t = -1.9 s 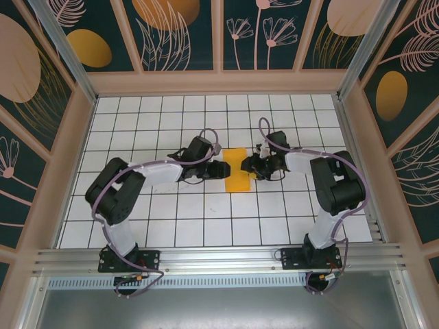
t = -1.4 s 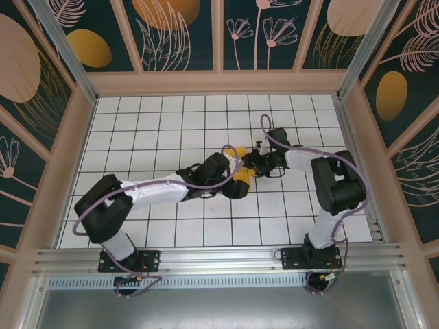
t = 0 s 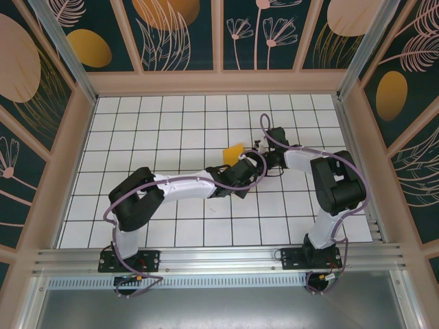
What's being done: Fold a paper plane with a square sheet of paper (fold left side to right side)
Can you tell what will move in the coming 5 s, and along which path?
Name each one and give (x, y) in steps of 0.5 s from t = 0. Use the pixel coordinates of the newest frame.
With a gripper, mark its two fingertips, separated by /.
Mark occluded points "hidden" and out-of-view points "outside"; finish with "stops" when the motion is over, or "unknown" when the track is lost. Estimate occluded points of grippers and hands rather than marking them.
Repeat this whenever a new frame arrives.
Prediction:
robot's left gripper: (239, 180)/(244, 183) (242, 182)/(243, 182) (240, 181)/(241, 181) (242, 180)/(243, 180) (245, 178)/(245, 178) (241, 178)/(241, 178) (235, 176)/(236, 176) (233, 174)/(234, 175) stops
robot's right gripper: (237, 165)/(242, 170) (239, 163)/(246, 168) (255, 163)/(261, 168) (252, 177)/(256, 179) (247, 176)/(250, 178) stops

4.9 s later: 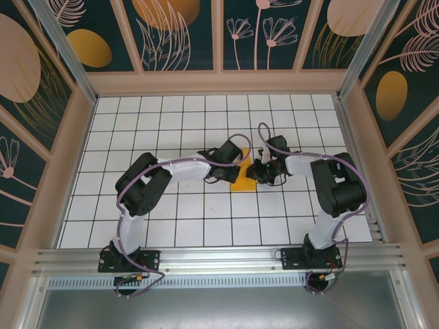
robot's left gripper: (231, 173)/(232, 174) (231, 173)/(232, 174) (231, 173)/(233, 174) (232, 173)/(233, 174) (232, 173)/(233, 173) (232, 173)/(234, 174) (226, 165)/(236, 168) (237, 175)/(243, 177) (241, 183)/(247, 185) (240, 185)/(246, 187) (238, 188)/(244, 190)
robot's right gripper: (246, 177)/(249, 179) (246, 176)/(249, 178) (243, 169)/(245, 170) (239, 168)/(241, 169) (241, 170)/(244, 172) stops

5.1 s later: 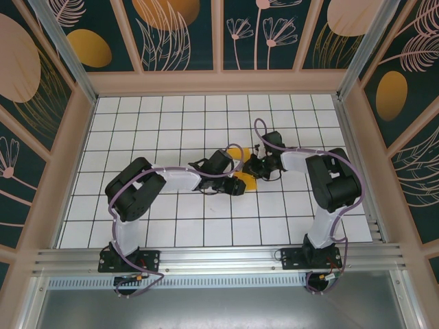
robot's left gripper: (238, 189)/(244, 191) (238, 189)/(241, 190) (237, 189)/(241, 190) (237, 189)/(240, 190) (237, 189)/(240, 190) (236, 190)/(240, 191) (246, 177)/(251, 178) (244, 179)/(249, 180) (241, 181)/(245, 182) stops
robot's right gripper: (243, 172)/(245, 173) (247, 172)/(247, 173) (238, 177)/(239, 177) (244, 172)/(245, 172) (247, 168)/(248, 168) (250, 166)/(250, 166) (249, 166)/(250, 166) (249, 165)/(250, 166) (250, 161)/(251, 161) (244, 171)/(244, 171) (243, 170)/(244, 171)

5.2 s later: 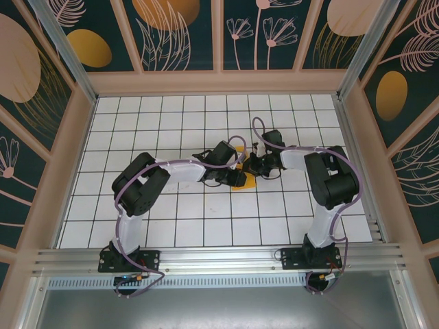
orange folded paper: (240, 167) (240, 167) (240, 167) (241, 167) (241, 167) (241, 167) (241, 167) (240, 163) (239, 140) (235, 122) (224, 123)
robot's left gripper: (240, 181)/(244, 182) (239, 184)/(242, 185) (235, 189)/(237, 191) (227, 194)/(231, 196) (225, 168)/(234, 169) (237, 168)/(243, 168) (232, 168)/(233, 168) (229, 167)/(231, 167) (202, 151)/(218, 149) (212, 141)/(220, 139) (222, 144)/(225, 141)
robot's right gripper: (243, 170)/(244, 171) (243, 171)/(244, 171) (243, 171)/(244, 171) (243, 170)/(244, 171) (249, 150)/(258, 153) (253, 160)/(261, 164) (248, 164)/(256, 168) (239, 168)/(245, 171) (242, 160)/(242, 160) (238, 122)/(238, 122) (229, 126)/(229, 126)

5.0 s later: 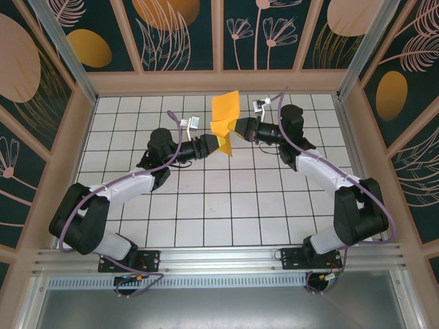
orange folded paper: (224, 123) (224, 125) (222, 128) (209, 125) (206, 147) (213, 159) (214, 161) stops
robot's left gripper: (222, 144)/(225, 141) (223, 142)/(224, 141) (220, 144)/(220, 144) (202, 143)/(203, 144) (201, 165)/(202, 165) (212, 166)/(224, 172) (206, 150)/(225, 151) (184, 157)/(199, 152) (190, 160)/(202, 155) (197, 165)/(205, 160) (203, 163)/(210, 159)
robot's right gripper: (229, 126)/(229, 126) (227, 129)/(227, 129) (240, 127)/(246, 131) (283, 137)/(294, 143) (282, 144)/(293, 151) (285, 146)/(295, 153) (256, 148)/(268, 153) (217, 142)/(229, 145) (216, 146)/(227, 149) stops

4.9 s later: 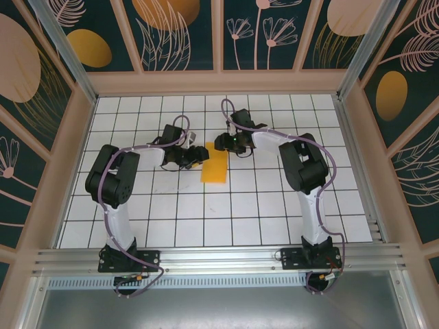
robot's left gripper: (202, 162)/(209, 158) (202, 163)/(211, 159) (202, 164)/(211, 161) (205, 168)/(210, 166) (207, 168)/(208, 168) (209, 168)/(210, 168) (210, 169)/(210, 168) (210, 169)/(211, 168) (210, 169)/(211, 169) (199, 163)/(206, 160) (214, 148)/(218, 146)
robot's right gripper: (217, 148)/(228, 149) (217, 147)/(227, 149) (217, 147)/(227, 149) (217, 147)/(228, 149) (218, 148)/(230, 150) (220, 170)/(236, 162) (209, 194)/(223, 180) (207, 188)/(218, 174) (212, 181)/(212, 181) stops

